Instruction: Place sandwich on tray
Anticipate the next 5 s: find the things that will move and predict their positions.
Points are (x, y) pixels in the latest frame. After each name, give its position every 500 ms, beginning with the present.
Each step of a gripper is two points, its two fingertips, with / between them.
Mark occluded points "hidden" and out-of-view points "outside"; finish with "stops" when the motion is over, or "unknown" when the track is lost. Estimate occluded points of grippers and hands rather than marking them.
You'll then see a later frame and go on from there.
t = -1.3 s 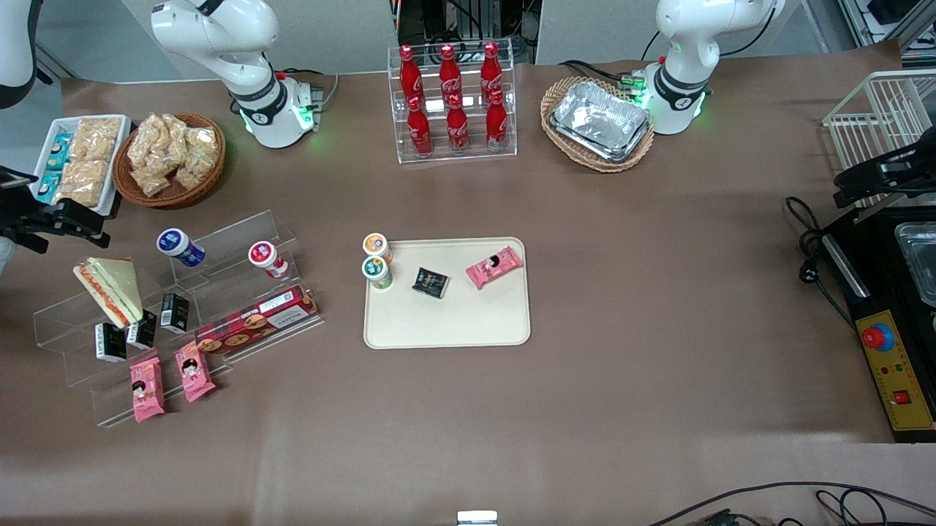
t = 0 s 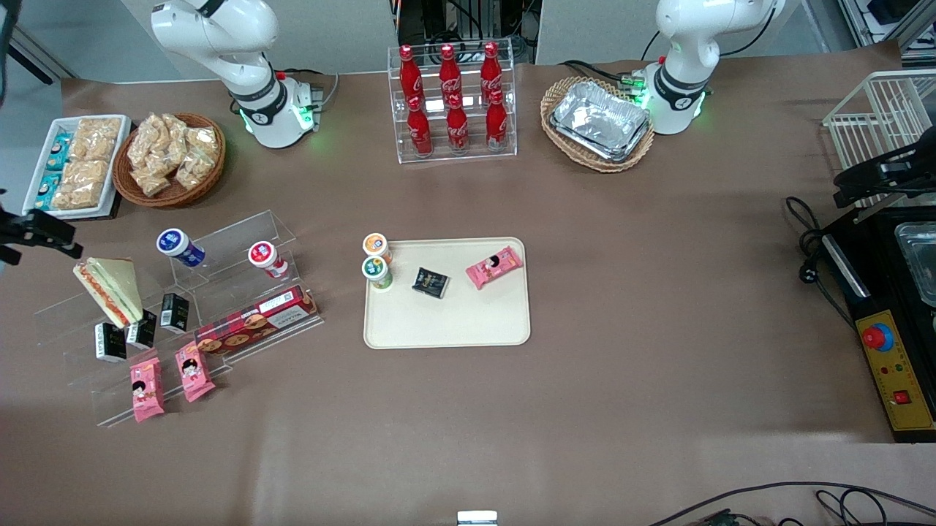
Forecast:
wrapped triangular sandwich: (111, 289) (111, 289) (111, 289) (111, 289) (110, 289) (101, 286) (93, 284) (109, 277) (196, 271) (311, 264) (392, 278)
gripper: (26, 259)/(82, 253) (6, 270)/(59, 252) (50, 277)/(96, 258) (73, 276)/(117, 257) (82, 280)/(124, 262) (94, 279)/(120, 269) (87, 271)/(96, 268) (93, 260)/(102, 259) (189, 257)/(197, 260) (314, 249)/(321, 255) (407, 263)/(411, 271)

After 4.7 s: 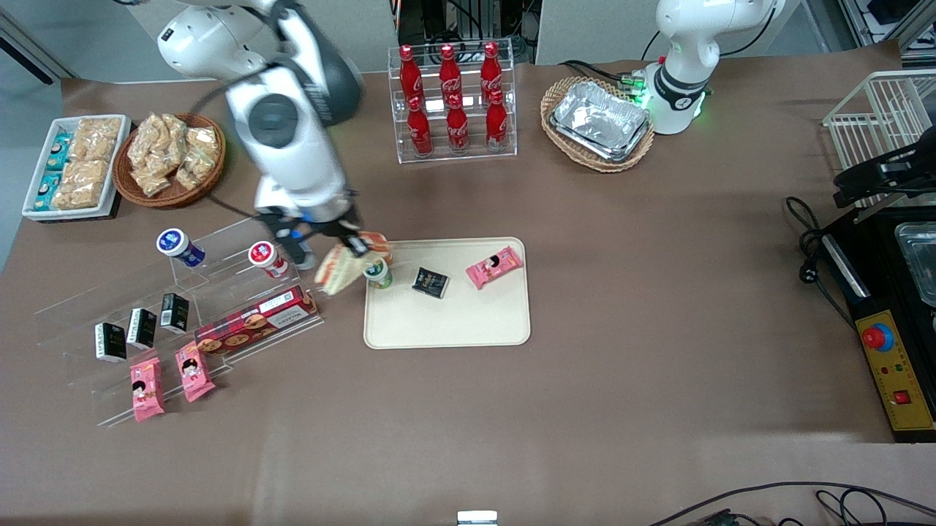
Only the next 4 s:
wrapped triangular sandwich: (348, 263) (412, 285) (435, 308) (438, 318) (436, 322) stops
gripper: (352, 248)/(358, 254) (425, 275)/(428, 282) (448, 300)/(450, 306) (448, 315)/(449, 322) (439, 315)/(438, 343) (429, 279)/(440, 318) (322, 260)/(358, 290) (211, 271)/(263, 280) (119, 280)/(174, 275)

